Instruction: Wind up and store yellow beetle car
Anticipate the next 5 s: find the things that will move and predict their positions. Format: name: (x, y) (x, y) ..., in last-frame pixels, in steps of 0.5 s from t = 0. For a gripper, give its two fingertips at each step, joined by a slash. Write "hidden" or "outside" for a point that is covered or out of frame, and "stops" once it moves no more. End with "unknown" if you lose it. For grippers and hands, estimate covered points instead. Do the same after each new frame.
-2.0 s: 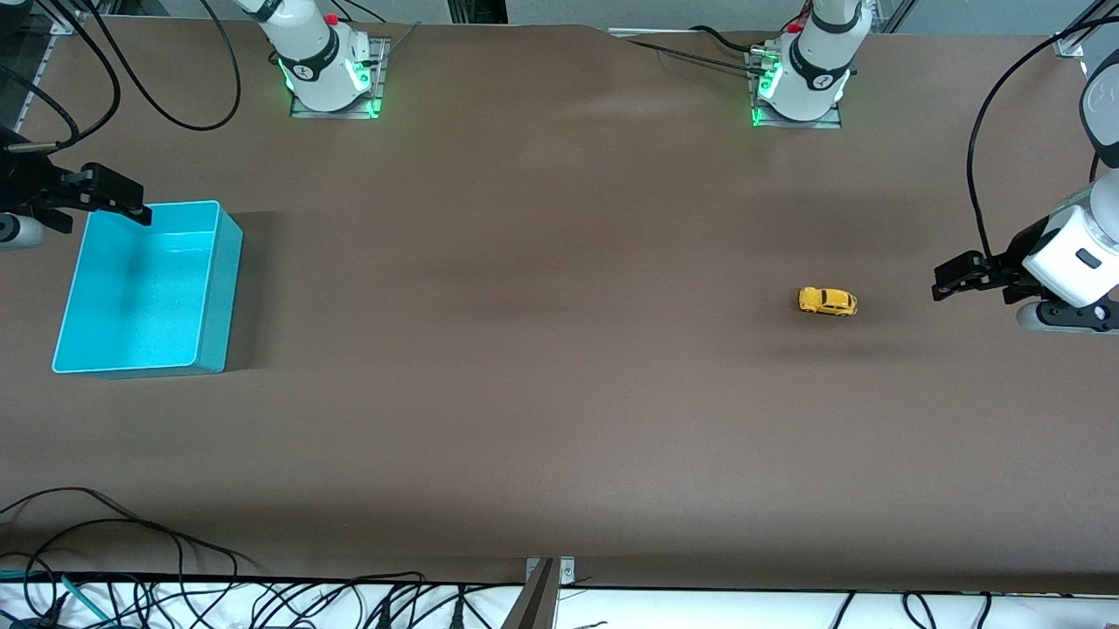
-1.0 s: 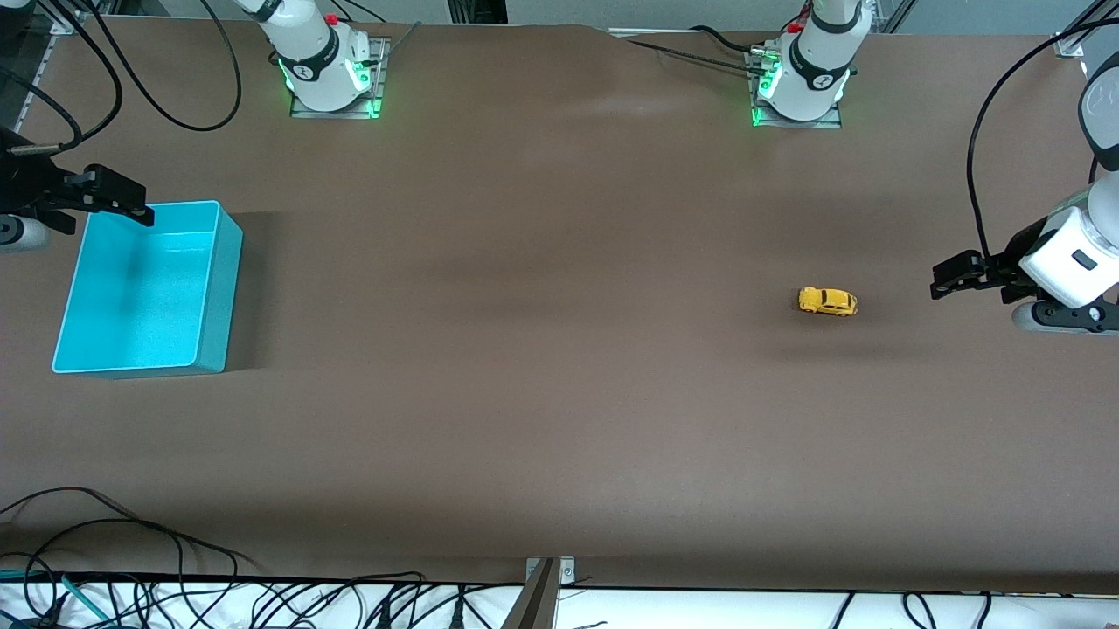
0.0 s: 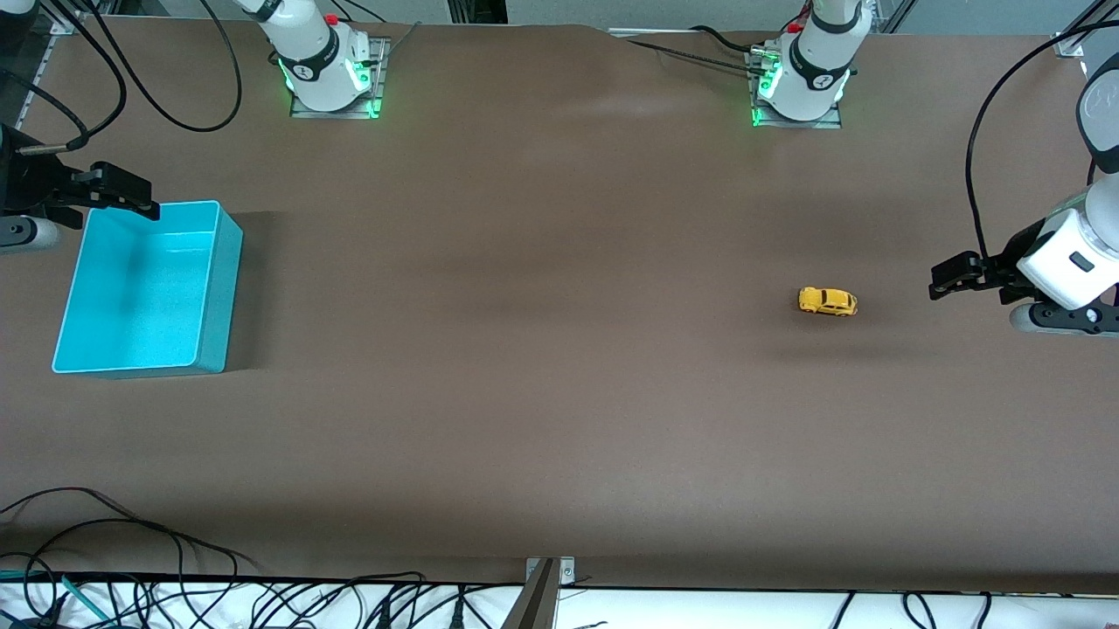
robot's left gripper: (934, 292)/(999, 297) (934, 292)/(999, 297) (933, 293)/(997, 297) (929, 301)/(990, 293) (920, 313)/(961, 276) (899, 332)/(913, 282) (875, 335)/(875, 287) (849, 328)/(845, 285) (830, 326)/(826, 284) (830, 323)/(827, 282) (828, 315)/(826, 292)

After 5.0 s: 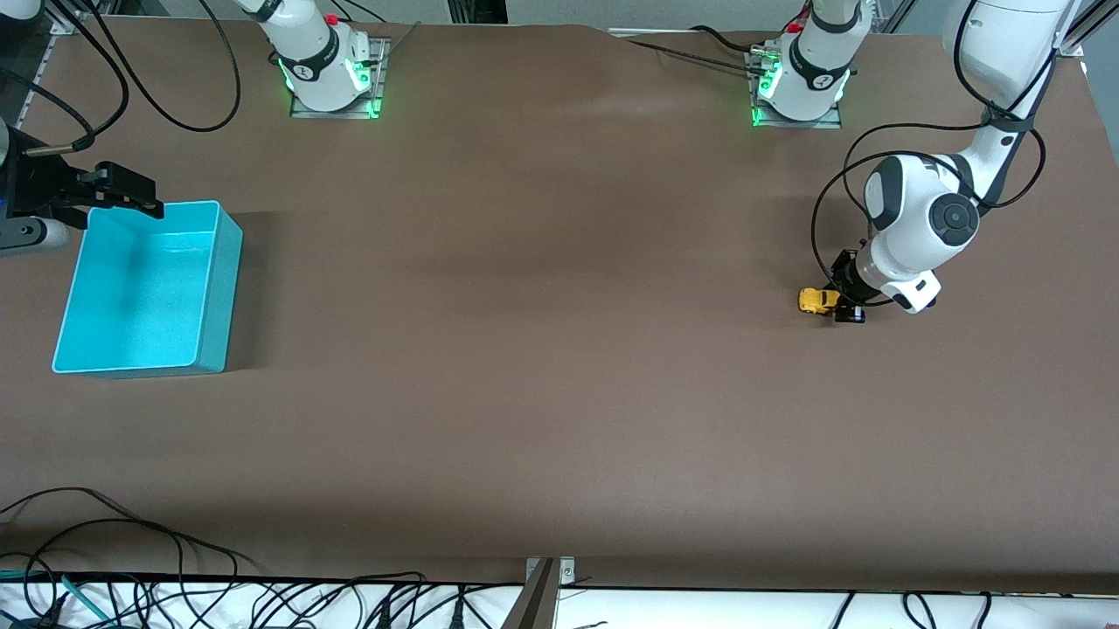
yellow beetle toy car: (827, 302) (817, 309) (772, 309) (784, 313) (798, 318) (813, 322) (836, 324) (849, 325) (850, 325) (798, 322) (712, 317)
robot's left gripper: (828, 315)/(826, 292) (821, 319)/(818, 299) (774, 319)/(771, 299) (763, 327)/(760, 307) (779, 329)/(776, 308) (814, 332)/(812, 312) (836, 334)/(835, 314) (851, 336)/(849, 315) (852, 336)/(851, 316) (853, 345)/(850, 310) (857, 352)/(853, 310)

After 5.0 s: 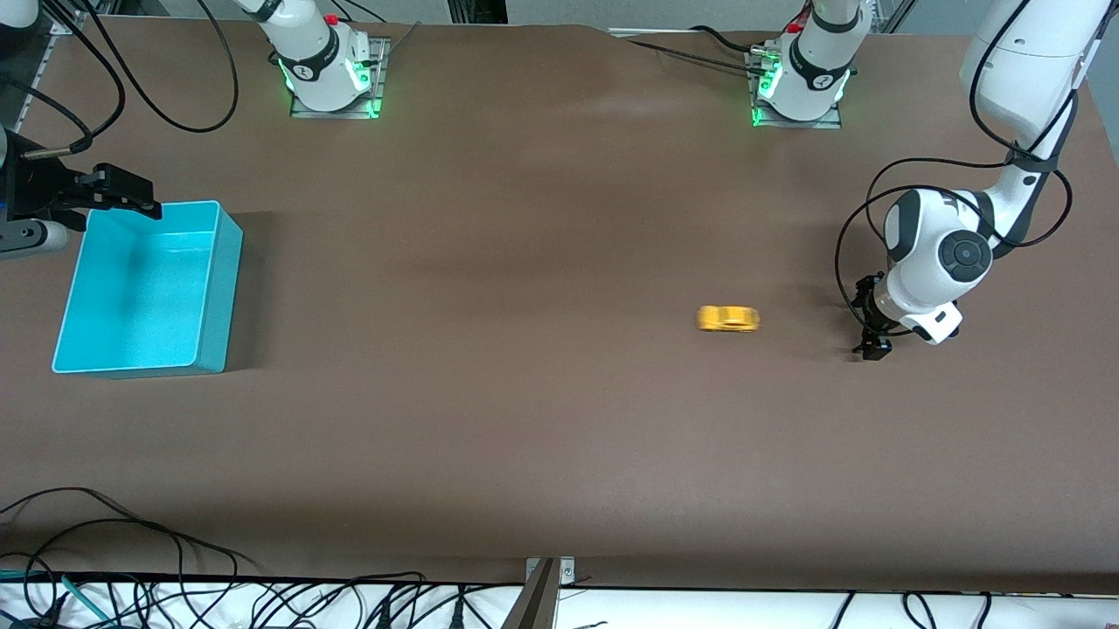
yellow beetle toy car: (729, 318) (486, 309) (268, 302) stops
robot's left gripper: (856, 350)/(852, 309) (874, 371)/(870, 327) (902, 392)/(905, 348) (908, 378)/(933, 341) (913, 332)/(961, 310) (928, 308)/(992, 301) stops
robot's right gripper: (86, 223)/(155, 212) (89, 224)/(158, 212) (100, 231)/(167, 209) (150, 265)/(213, 236) (207, 297)/(256, 254) (202, 316)/(229, 266) (242, 298)/(257, 252) (250, 298)/(260, 255) (258, 302)/(266, 261) (257, 306)/(266, 265) (264, 311)/(273, 273)

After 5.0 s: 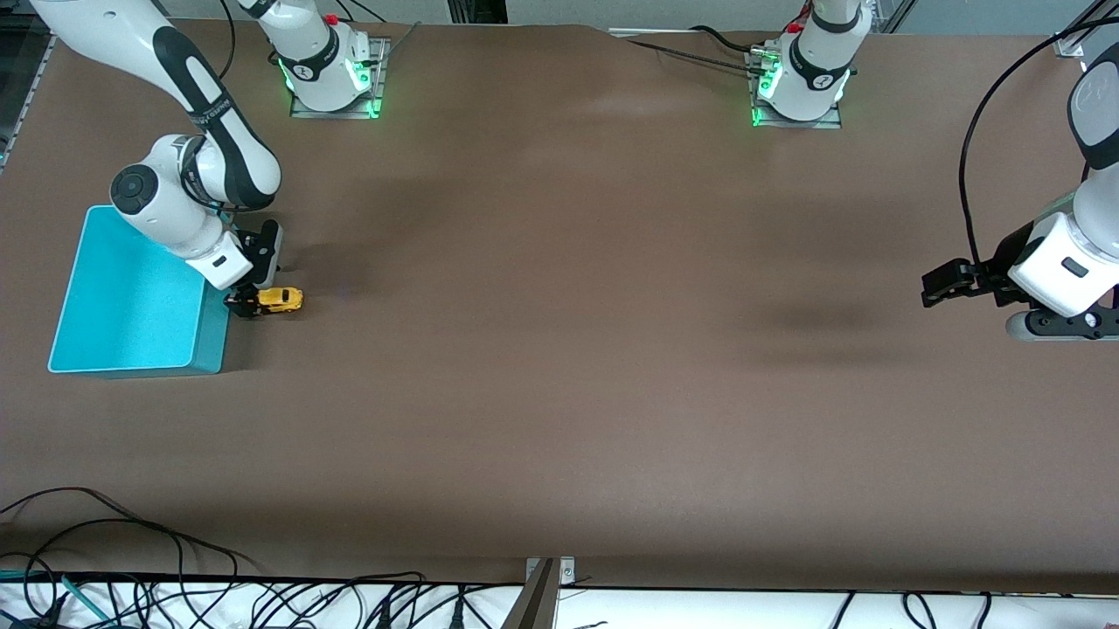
yellow beetle toy car: (274, 301) (274, 292) (233, 276) (191, 259) (160, 274) (155, 275) (164, 268) stops
robot's right gripper: (264, 312)/(272, 272) (265, 303)/(268, 284) (233, 282)/(235, 260) (182, 272)/(183, 249) (138, 291)/(136, 269) (153, 292)/(151, 271) (162, 272)/(160, 252) (154, 281)/(153, 238) (160, 291)/(172, 241) (148, 267)/(186, 222) (158, 217)/(215, 188)

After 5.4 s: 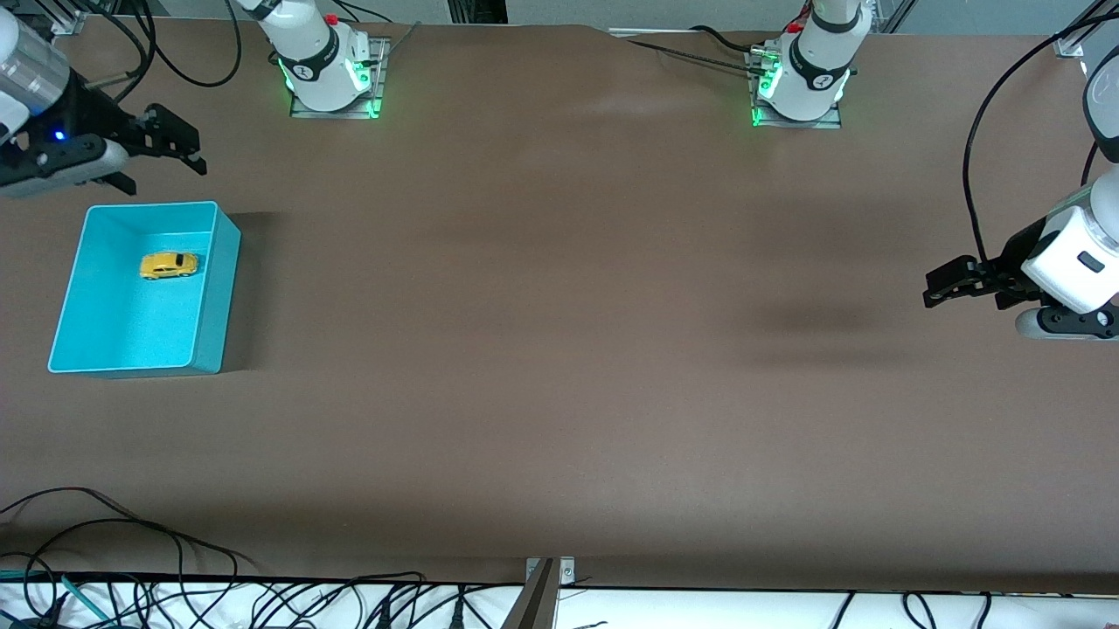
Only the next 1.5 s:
robot's right gripper: (134, 187)/(199, 168) (112, 171)/(183, 158) (116, 155)/(187, 150) (117, 151)/(187, 147)

